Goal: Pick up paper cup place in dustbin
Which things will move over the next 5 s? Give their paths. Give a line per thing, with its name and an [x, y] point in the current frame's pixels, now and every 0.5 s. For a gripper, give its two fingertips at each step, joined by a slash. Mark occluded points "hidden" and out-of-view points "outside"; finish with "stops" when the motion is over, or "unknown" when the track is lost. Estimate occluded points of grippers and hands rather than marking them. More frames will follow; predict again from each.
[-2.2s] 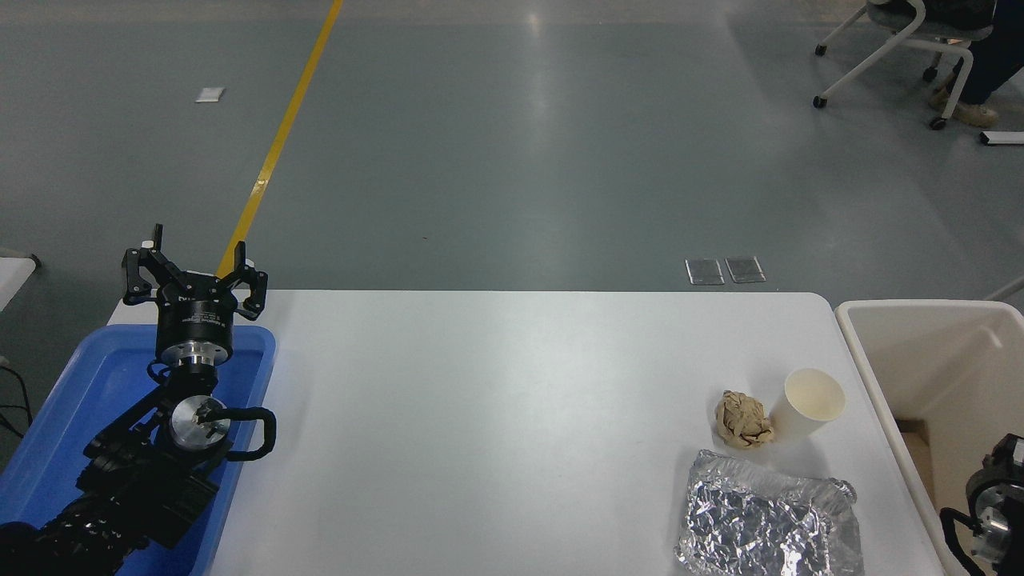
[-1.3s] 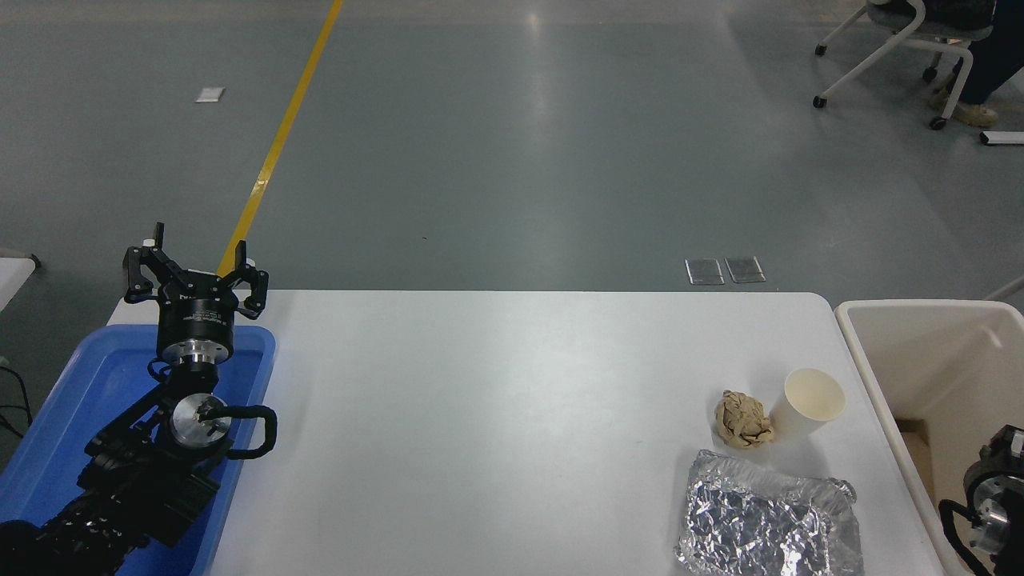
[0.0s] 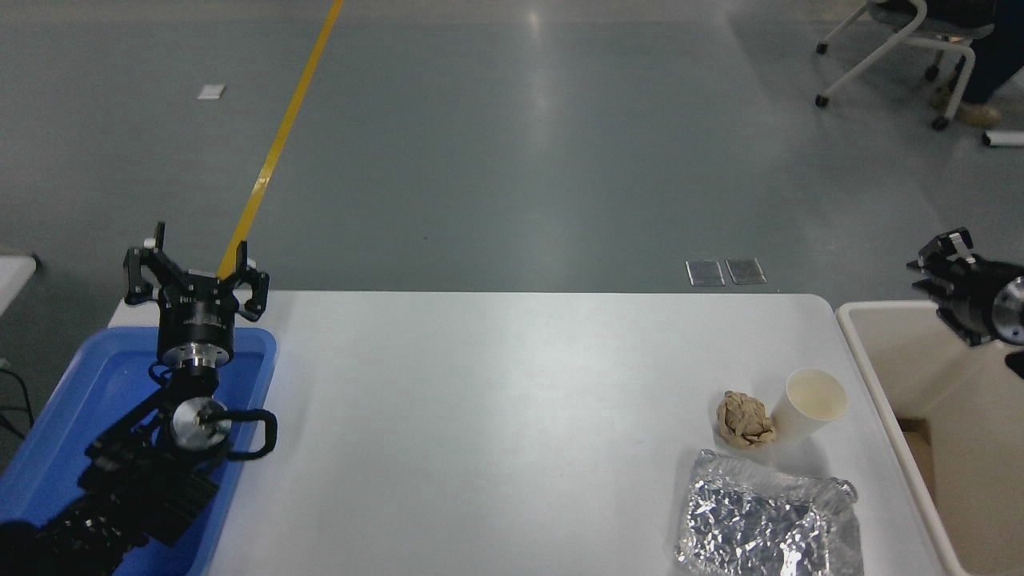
white paper cup: [808, 405] [808, 405] [808, 405] [808, 405] [808, 405] [808, 405] [808, 405] [805, 403] [811, 397] [838, 379] [890, 331]
robot's right gripper: [915, 231]/[935, 295] [910, 131]/[941, 200] [847, 158]/[903, 212] [827, 223]/[897, 269] [823, 282]/[898, 317] [837, 340]/[905, 371] [834, 383]/[896, 410] [841, 418]/[842, 418] [835, 404]/[835, 404] [866, 387]/[866, 387] [930, 336]/[930, 336]

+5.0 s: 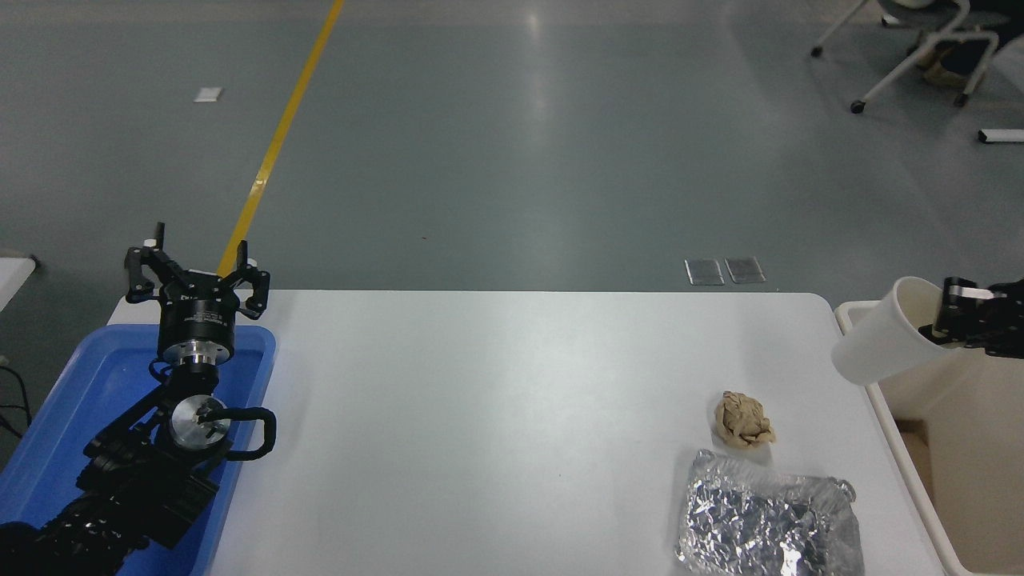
white paper cup: [891, 330] [937, 285] [970, 297] [965, 47] [949, 363] [953, 385] [961, 390] [970, 418] [955, 443] hidden hidden
robot's right gripper: [931, 335]/[931, 335] [975, 291]/[975, 291] [1007, 314]/[1007, 314] [1006, 56]/[1006, 56] [979, 386]/[979, 386] [985, 404]/[985, 404] [993, 406]/[993, 406] [1004, 432]/[1004, 432] [981, 413]/outside [974, 392]/outside [923, 329]/[980, 373]

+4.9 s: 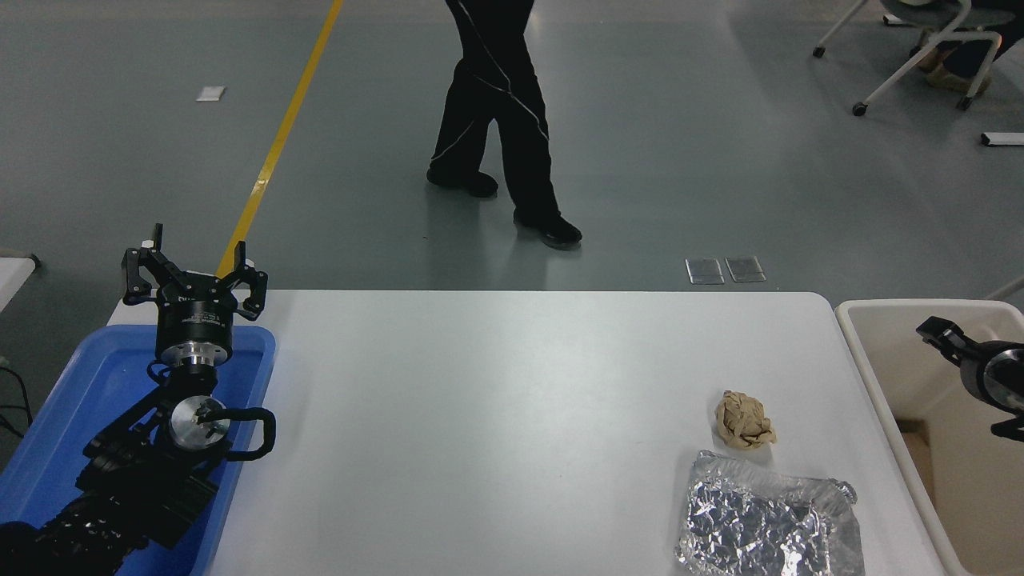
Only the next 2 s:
robot's right gripper: [937, 342]/[993, 389] [857, 271]/[926, 299] [815, 244]/[894, 269] [806, 230]/[891, 256] [826, 252]/[909, 284]

